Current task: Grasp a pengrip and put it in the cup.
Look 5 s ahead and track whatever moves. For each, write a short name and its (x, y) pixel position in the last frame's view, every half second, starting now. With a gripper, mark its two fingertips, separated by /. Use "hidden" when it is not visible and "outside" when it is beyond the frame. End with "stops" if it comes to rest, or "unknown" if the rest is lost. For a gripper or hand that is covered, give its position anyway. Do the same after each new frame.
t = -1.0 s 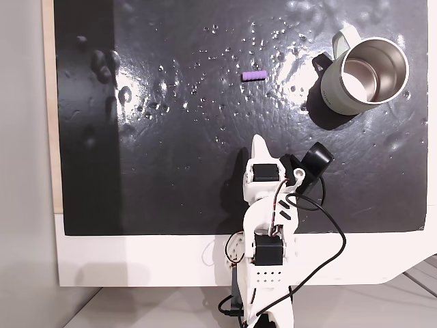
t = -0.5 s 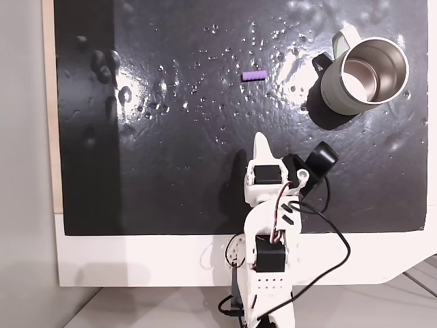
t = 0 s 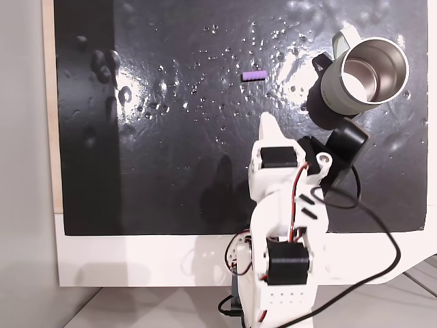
purple pen grip: (254, 76) hidden hidden hidden hidden hidden (266, 70) (297, 74) (343, 82) (372, 84) (369, 86)
gripper: (264, 116)/(265, 112) (259, 87)/(261, 61) (253, 98)/(254, 76) (253, 96)/(254, 75) (256, 96)/(256, 84) (257, 91)/(257, 90) (267, 70)/(267, 69) (300, 70)/(301, 69) (361, 93)/(362, 92) (386, 80)/(386, 79) (387, 80)/(405, 39)

